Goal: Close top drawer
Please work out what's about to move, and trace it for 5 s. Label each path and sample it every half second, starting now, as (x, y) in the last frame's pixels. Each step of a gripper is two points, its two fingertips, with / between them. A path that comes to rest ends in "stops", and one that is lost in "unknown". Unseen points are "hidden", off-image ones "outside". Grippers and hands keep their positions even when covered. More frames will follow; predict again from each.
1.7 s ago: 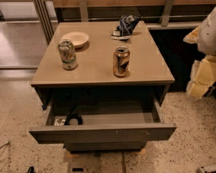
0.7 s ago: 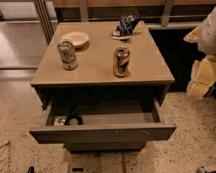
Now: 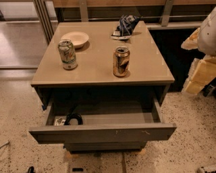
robot gripper: (182, 47)/(184, 95) (179, 75)/(178, 93) (177, 86)/(177, 93) (177, 93)/(177, 98) (173, 115)/(173, 120) (167, 143)/(167, 148) (165, 158)/(165, 162) (163, 162)/(163, 166) (159, 163)/(159, 167) (155, 164)/(156, 168) (149, 160)/(149, 163)

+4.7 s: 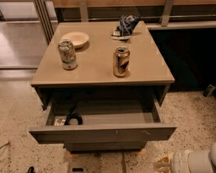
gray top drawer: (103, 120) (103, 120) (103, 120) (103, 120) (103, 117) (103, 115) (102, 106) (102, 106) (102, 105) (102, 104) (102, 103)
robot gripper: (154, 164)/(154, 168) (146, 158)/(146, 161) (138, 151)/(138, 155) (132, 144)/(132, 147) (129, 137)/(129, 140) (127, 130)/(127, 132) (120, 118)/(120, 121) (120, 118)/(120, 121) (119, 117)/(119, 119) (119, 115)/(119, 117) (118, 113)/(118, 115)

